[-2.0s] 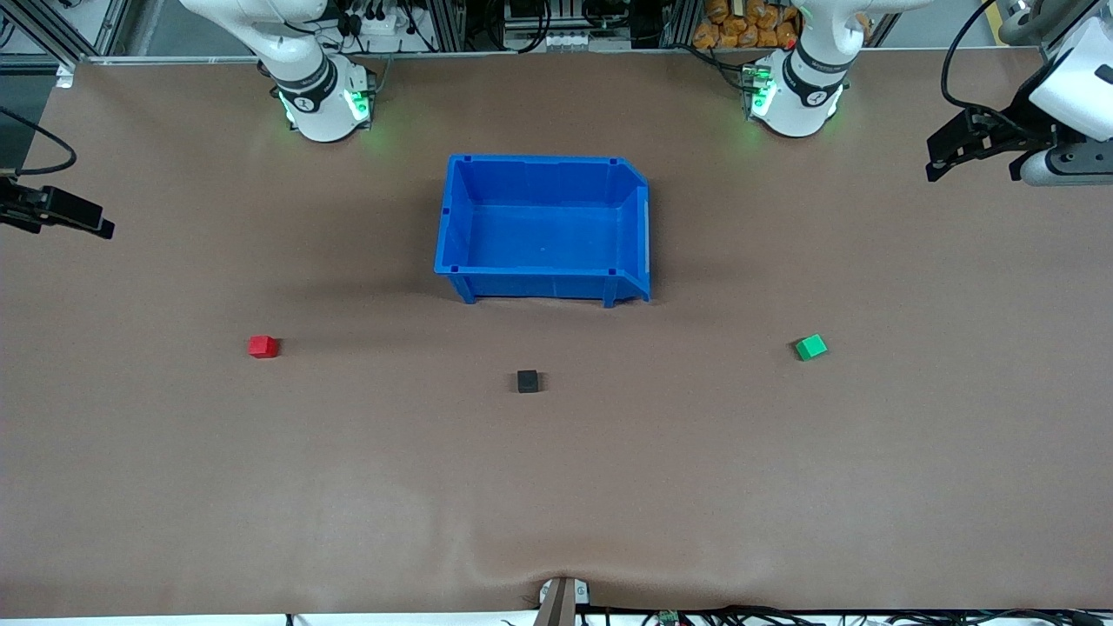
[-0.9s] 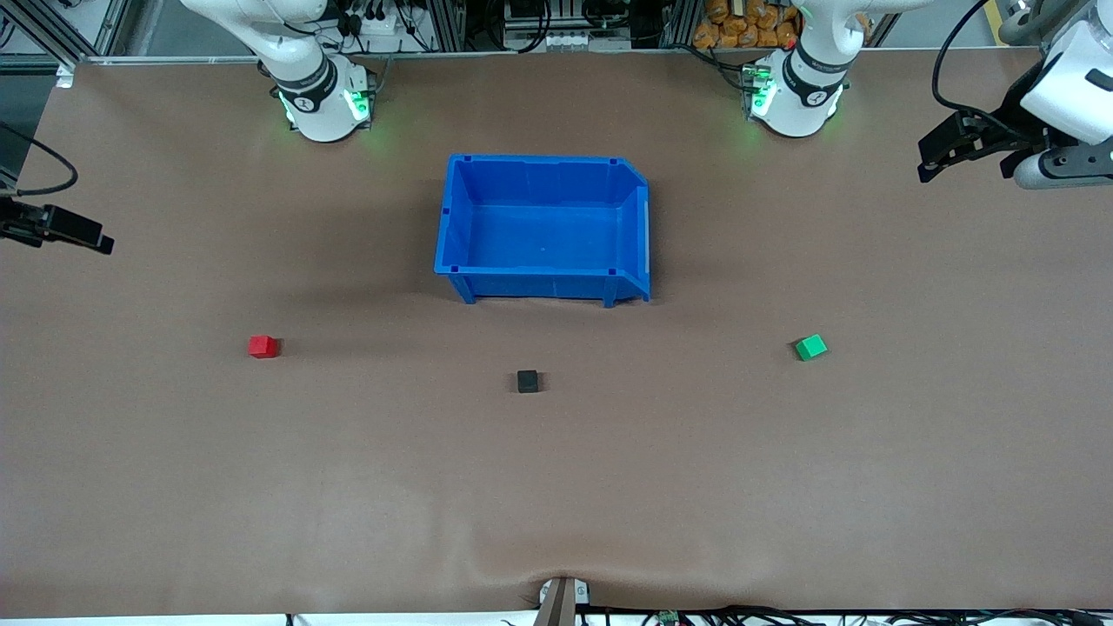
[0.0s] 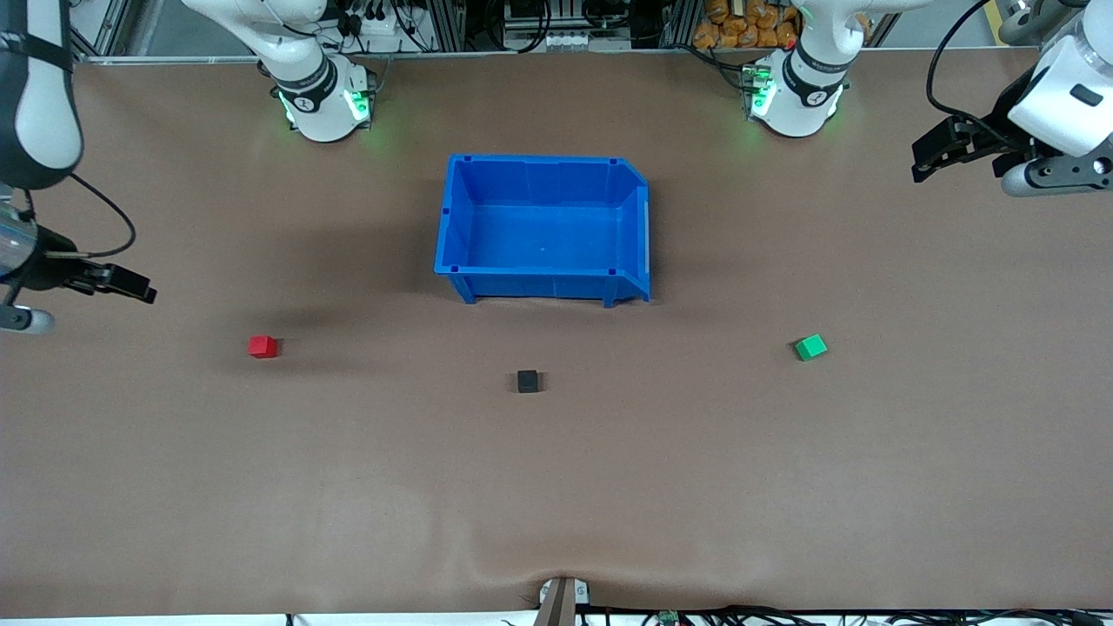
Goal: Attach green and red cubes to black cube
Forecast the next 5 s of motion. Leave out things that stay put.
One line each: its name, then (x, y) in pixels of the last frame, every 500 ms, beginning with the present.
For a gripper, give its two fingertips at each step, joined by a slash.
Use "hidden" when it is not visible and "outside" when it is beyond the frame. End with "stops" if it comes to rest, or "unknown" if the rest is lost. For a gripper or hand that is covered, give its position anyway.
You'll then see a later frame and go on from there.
red cube: (263, 346) (263, 346) (263, 346) (263, 346) (263, 346) (263, 346) (257, 351) (251, 356) (273, 370) (316, 391) (358, 411)
green cube: (810, 348) (810, 348) (810, 348) (810, 348) (810, 348) (810, 348) (810, 348) (810, 348) (786, 355) (744, 369) (702, 382)
robot's left gripper: (922, 180)/(999, 173) (903, 188)/(978, 183) (887, 217)/(958, 213) (875, 263)/(939, 257) (850, 303)/(907, 293) (827, 332)/(874, 315) (814, 349)/(854, 328) (813, 356)/(843, 338) (815, 352)/(831, 343) (785, 372)/(797, 358) (718, 391)/(725, 374)
robot's right gripper: (96, 290)/(151, 297) (144, 298)/(194, 305) (189, 329)/(237, 333) (228, 346)/(273, 343) (240, 348)/(284, 344) (242, 348)/(284, 343) (255, 346)/(275, 344) (249, 350)/(267, 345) (230, 370)/(248, 359) (255, 393)/(268, 376) (334, 425)/(342, 406)

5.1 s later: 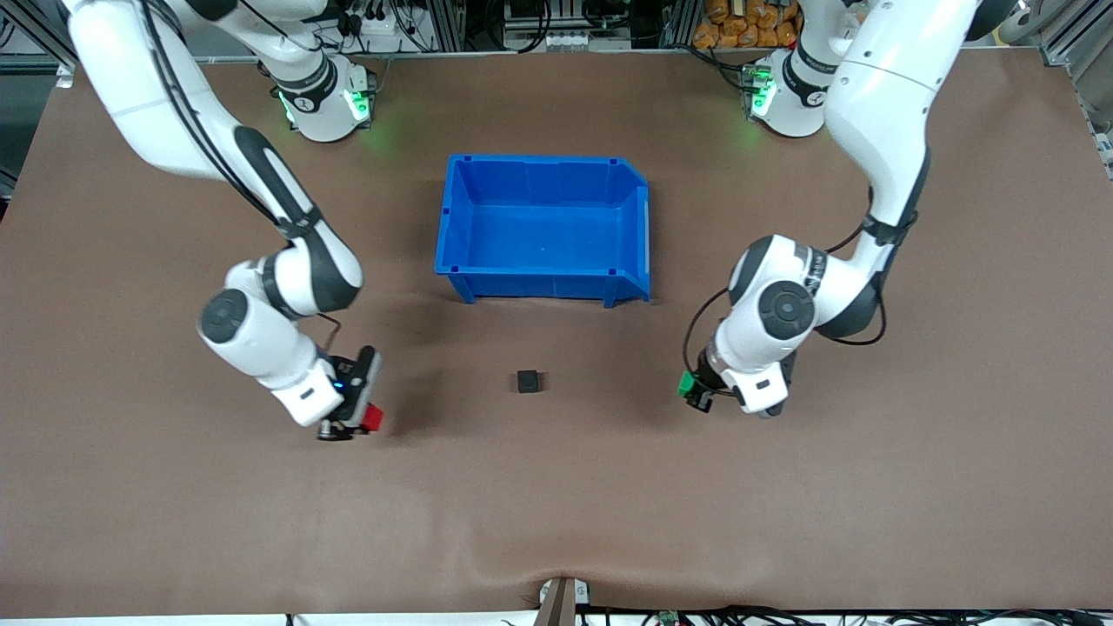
red cube: (370, 417) hidden hidden hidden hidden hidden hidden (504, 379) stops
green cube: (690, 386) (671, 382) (652, 378) (633, 374) (633, 374) (633, 374) (615, 377) (576, 389) (558, 387) (547, 383) (546, 376)
robot's left gripper: (698, 393)/(704, 375) (662, 393)/(665, 374) (649, 387)/(651, 368) (641, 382)/(643, 363) (641, 382)/(643, 363) (640, 382)/(642, 363) (622, 384)/(623, 364) (585, 397)/(586, 378) (560, 395)/(562, 377) (554, 392)/(557, 375) (554, 382)/(556, 364)
robot's right gripper: (362, 431)/(368, 411) (434, 418)/(438, 399) (472, 405)/(476, 386) (488, 395)/(492, 376) (500, 390)/(504, 372) (501, 395)/(509, 358) (481, 397)/(494, 353) (397, 403)/(418, 356) (301, 391)/(341, 350) (185, 335)/(245, 307) (79, 279)/(148, 265)

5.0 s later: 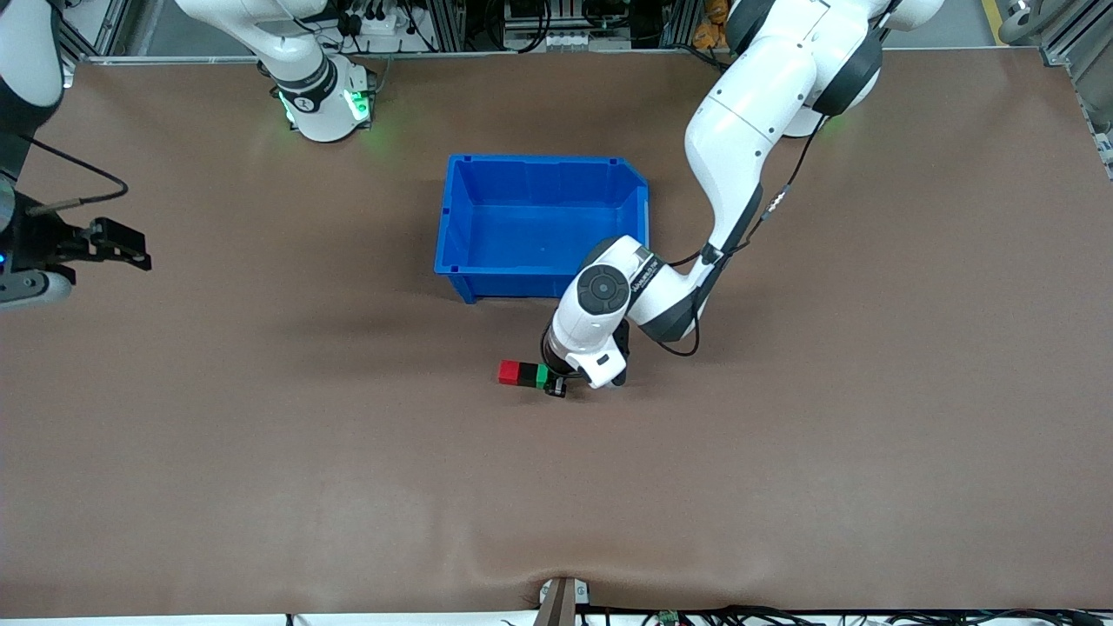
robot's left gripper: (554, 382)/(556, 364) (566, 382)/(566, 364) (584, 394)/(583, 357) (621, 394)/(631, 342) (707, 347)/(737, 294) (850, 264)/(904, 219) (967, 228)/(1039, 202) (956, 192)/(1034, 177) (934, 165)/(1012, 152) (938, 163)/(1018, 157) (958, 166)/(1039, 157)
robot's right gripper: (79, 279)/(148, 265) (80, 230)/(151, 221) (45, 219)/(116, 214) (80, 212)/(146, 213) (87, 212)/(153, 213) (88, 213)/(154, 213) (83, 214)/(149, 215) stops

